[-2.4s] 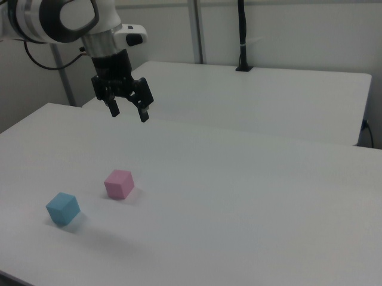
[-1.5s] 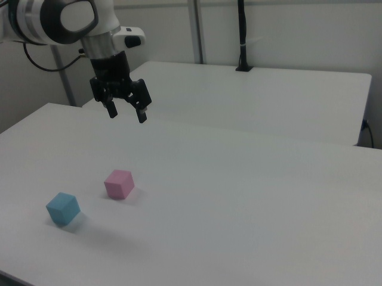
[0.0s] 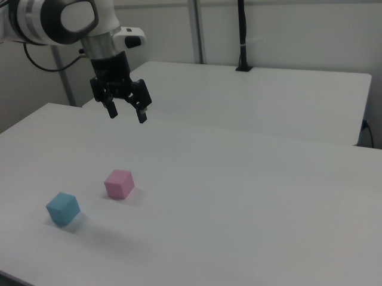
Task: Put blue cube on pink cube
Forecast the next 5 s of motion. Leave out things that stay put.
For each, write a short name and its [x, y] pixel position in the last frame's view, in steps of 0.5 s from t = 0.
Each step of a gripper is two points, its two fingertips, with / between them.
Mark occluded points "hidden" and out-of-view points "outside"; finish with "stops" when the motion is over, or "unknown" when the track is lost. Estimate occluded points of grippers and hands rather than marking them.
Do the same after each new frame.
gripper: [144, 122]/[117, 118] [143, 124]/[116, 119] [143, 124]/[116, 119] [143, 124]/[116, 119] [142, 124]/[115, 120] [102, 120]/[76, 118] [60, 145]/[37, 138] [54, 174]/[31, 168] [53, 192]/[31, 186] [64, 198]/[43, 193] [75, 205]/[54, 201]

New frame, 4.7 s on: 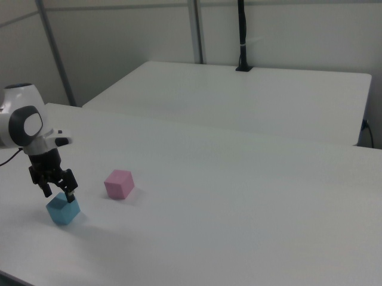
blue cube: [63, 209] [64, 207] [69, 192] [82, 160] [95, 150] [108, 145] [110, 154] [113, 163] [114, 167] stops
gripper: [71, 201]/[50, 196] [76, 209]/[56, 205] [75, 193]/[62, 191] [89, 160]/[75, 158] [111, 141]/[95, 140] [119, 145]/[104, 143] [120, 153]/[106, 152] [122, 162]/[108, 161] [124, 168]/[111, 167] [129, 166]/[106, 164] [133, 137]/[113, 133]

